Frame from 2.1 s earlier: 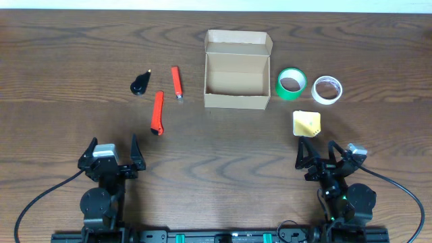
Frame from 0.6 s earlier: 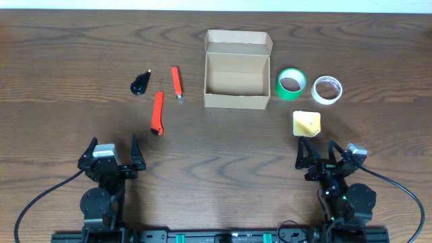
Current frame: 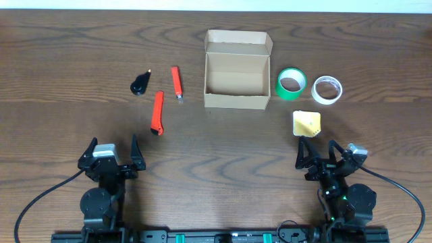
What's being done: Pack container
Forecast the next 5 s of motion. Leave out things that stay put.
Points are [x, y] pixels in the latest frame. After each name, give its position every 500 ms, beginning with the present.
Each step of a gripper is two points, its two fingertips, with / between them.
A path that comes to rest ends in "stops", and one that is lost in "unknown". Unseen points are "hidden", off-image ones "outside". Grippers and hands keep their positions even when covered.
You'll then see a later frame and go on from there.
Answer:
robot's right gripper: [303, 138]/[330, 141] [291, 144]/[316, 142] [300, 98]/[331, 100] [311, 50]/[343, 54] [308, 69]/[336, 77] [300, 70]/[328, 76] [292, 81]/[316, 83] [294, 82]/[315, 84] [292, 79]/[314, 81] [291, 74]/[311, 75] [290, 81]/[309, 82]

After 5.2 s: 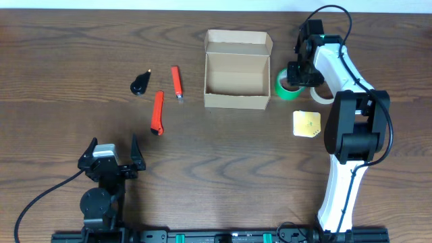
green tape roll: [290, 84] [283, 72] [276, 60] [261, 51] [226, 59] [227, 70] [224, 77] [221, 79] stops
robot's right gripper: [296, 84]/[303, 84] [301, 85]/[301, 85] [319, 48]/[320, 48] [268, 44]/[268, 44] [238, 54]/[238, 54] [239, 64]/[239, 64] [234, 73]/[234, 73] [229, 75]/[234, 73] [232, 62]/[242, 58] [303, 50]/[320, 51] [337, 78]/[352, 86]

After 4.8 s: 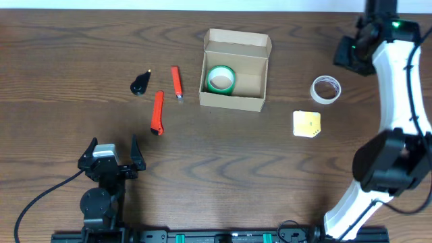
white tape roll: [326, 90] [326, 90] [326, 90] [326, 88] [318, 67] [283, 43] [227, 55] [224, 65] [223, 70] stops
robot's right gripper: [338, 62]/[352, 68] [329, 87]/[344, 95] [331, 92]/[345, 98] [338, 96]/[338, 96] [337, 83]/[337, 83] [289, 34]/[289, 34] [237, 47]/[237, 47] [236, 57]/[236, 57] [233, 61]/[233, 61] [230, 66]/[235, 62] [227, 69]/[241, 61]

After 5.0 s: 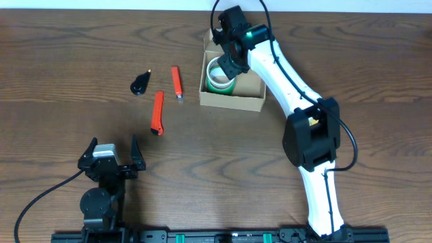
robot's right gripper: [227, 71]/[241, 62] [243, 37]/[250, 33] [338, 17]/[340, 17] [330, 89]/[331, 89] [315, 115]/[327, 119] [307, 114]/[329, 121] [301, 115]/[325, 122] [301, 117]/[326, 123] [301, 117]/[327, 123] [298, 116]/[324, 121] [294, 118]/[321, 122]

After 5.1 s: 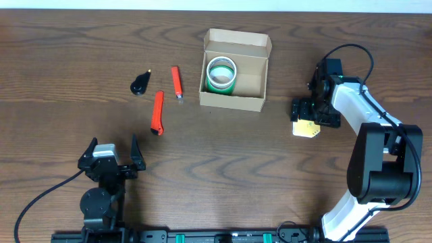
small yellow notepad: [306, 124] [307, 124] [307, 124] [308, 124] [308, 124] [306, 124] [305, 105] [282, 73] [245, 54] [211, 43] [203, 52]
robot's right gripper: [294, 119]/[323, 123] [295, 120]/[325, 125] [292, 122]/[321, 125] [294, 122]/[323, 124] [296, 124]/[319, 126] [298, 124]/[315, 126] [304, 98]/[320, 99] [279, 63]/[297, 61] [226, 42]/[243, 36] [203, 40]/[221, 35] [196, 48]/[212, 44]

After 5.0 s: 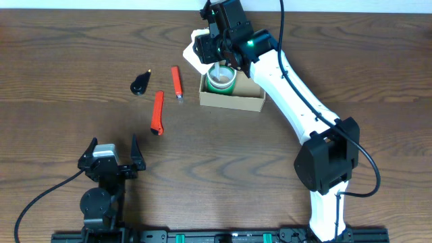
small yellow notepad: [203, 52] [211, 59] [219, 66] [217, 70] [221, 74] stops
robot's right gripper: [196, 48]/[212, 44] [195, 52]/[212, 48] [213, 60]/[228, 57] [210, 64]/[226, 60] [210, 70]/[236, 62] [212, 70]/[235, 63] [225, 67]/[225, 67] [223, 68]/[223, 68] [218, 48]/[235, 43] [299, 32]/[331, 37] [365, 41]/[396, 60]

